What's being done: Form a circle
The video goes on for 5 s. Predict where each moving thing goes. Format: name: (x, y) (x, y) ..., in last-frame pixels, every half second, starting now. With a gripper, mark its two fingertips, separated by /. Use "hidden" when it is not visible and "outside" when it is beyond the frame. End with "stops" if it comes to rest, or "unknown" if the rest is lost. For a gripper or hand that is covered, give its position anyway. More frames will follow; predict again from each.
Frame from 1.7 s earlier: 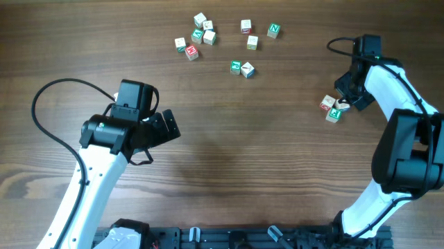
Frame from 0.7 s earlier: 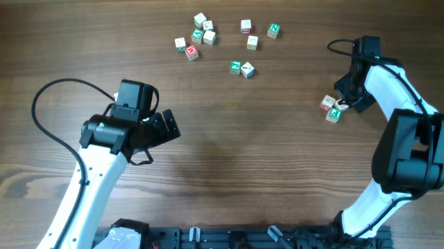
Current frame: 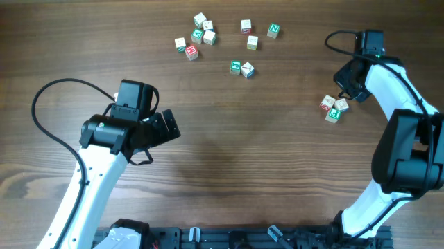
robot's right gripper: (346, 89)/(346, 89) (334, 91)/(334, 91) (331, 92)/(331, 92) (330, 95)/(331, 95) (330, 96)/(330, 96) (330, 96)/(330, 96) (329, 97)/(329, 97) (344, 80)/(344, 80) (298, 112)/(321, 128) (322, 104)/(346, 119) (318, 113)/(339, 122)

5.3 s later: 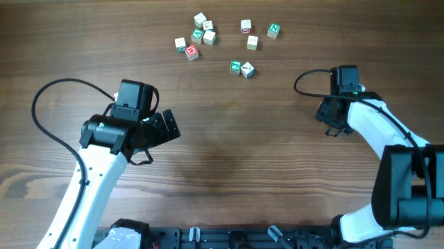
robot's right gripper: (323, 115)/(339, 122) (325, 119)/(334, 123) (323, 123)/(331, 126) (319, 122)/(330, 126) (319, 122)/(328, 126) (319, 122)/(328, 125) (318, 119)/(330, 124) (309, 123)/(334, 134) (344, 87)/(360, 103) (364, 101)/(364, 101) (353, 104)/(353, 104)

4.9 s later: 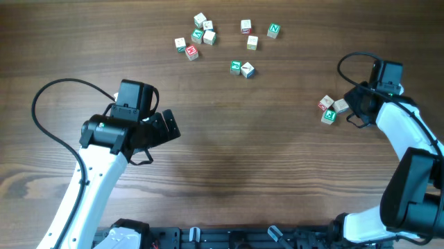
robot's right gripper: (355, 103)/(355, 103) (350, 106)/(350, 106) (348, 107)/(348, 108) (352, 95)/(352, 95) (346, 96)/(346, 96) stops

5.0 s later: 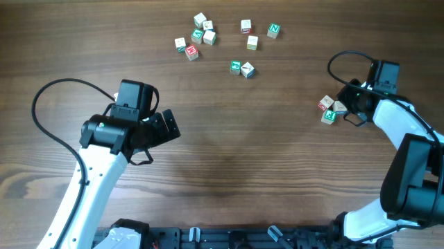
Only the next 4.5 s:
robot's left gripper: (138, 141)/(172, 128) (138, 141)/(172, 128) (138, 141)/(172, 128) (138, 141)/(172, 128) (138, 141)/(172, 128) (138, 141)/(172, 128) (138, 141)/(172, 128) (136, 105)/(170, 94) (113, 136)/(146, 128) (120, 133)/(155, 130)
robot's right gripper: (344, 98)/(344, 98) (344, 98)/(344, 98) (344, 97)/(344, 97) (357, 76)/(375, 95) (366, 109)/(402, 127) (336, 118)/(375, 116) (325, 123)/(359, 124) stops

